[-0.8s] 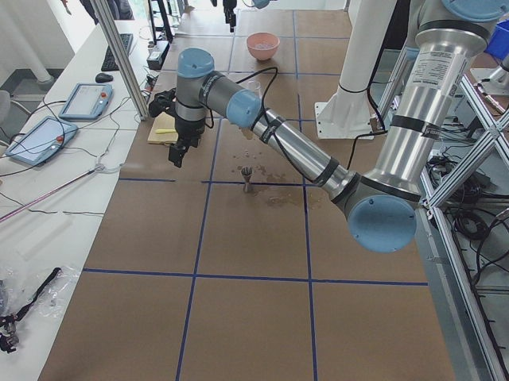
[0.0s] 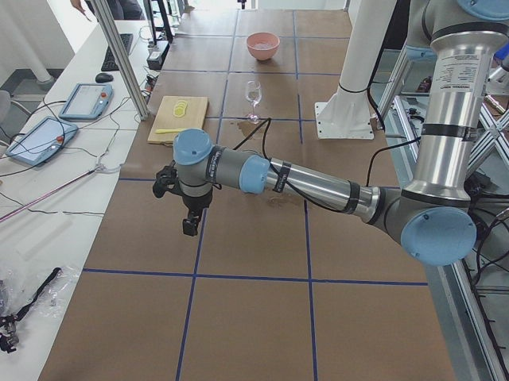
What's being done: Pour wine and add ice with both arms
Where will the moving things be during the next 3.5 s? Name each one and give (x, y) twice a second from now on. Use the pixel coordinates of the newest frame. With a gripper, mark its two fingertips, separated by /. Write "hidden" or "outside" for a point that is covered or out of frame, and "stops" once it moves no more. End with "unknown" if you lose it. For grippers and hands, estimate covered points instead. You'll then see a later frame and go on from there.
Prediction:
robot's left gripper: (194, 233)/(206, 208) (210, 260)/(217, 233) (219, 273)/(224, 245) (217, 270)/(221, 242) (216, 268)/(220, 240) stops
robot's right gripper: (244, 12)/(240, 6) (245, 8)/(242, 1) (245, 6)/(244, 0) (246, 6)/(245, 1) (248, 7)/(247, 2) (250, 5)/outside stops

